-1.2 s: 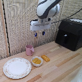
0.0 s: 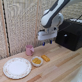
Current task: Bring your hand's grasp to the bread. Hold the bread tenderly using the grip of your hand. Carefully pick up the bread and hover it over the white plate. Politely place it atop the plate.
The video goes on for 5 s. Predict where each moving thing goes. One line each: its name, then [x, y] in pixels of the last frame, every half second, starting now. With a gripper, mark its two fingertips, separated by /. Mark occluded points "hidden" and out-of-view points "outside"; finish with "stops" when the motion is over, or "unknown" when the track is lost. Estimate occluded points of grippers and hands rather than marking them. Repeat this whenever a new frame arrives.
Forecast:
golden bread loaf: [46, 58] [46, 58] [46, 58] [46, 58] [46, 58] [47, 57] [46, 53] [42, 50] [37, 46] [31, 47] [22, 56]
gripper: [51, 43]/[45, 44] [51, 49]/[45, 51] [51, 54]/[45, 55] [51, 56]/[45, 58] [51, 57]/[45, 59] [50, 57]/[46, 59] [51, 51]/[47, 52] [49, 43]/[45, 44] [43, 41]/[38, 42] [33, 45]/[29, 46] [22, 54]/[17, 56]

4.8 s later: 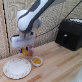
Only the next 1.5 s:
golden bread loaf: [24, 52] [18, 62] [16, 66] [16, 66]
gripper: [27, 50]/[22, 51] [19, 61]/[13, 63] [16, 66]/[11, 68] [16, 65]/[10, 67]

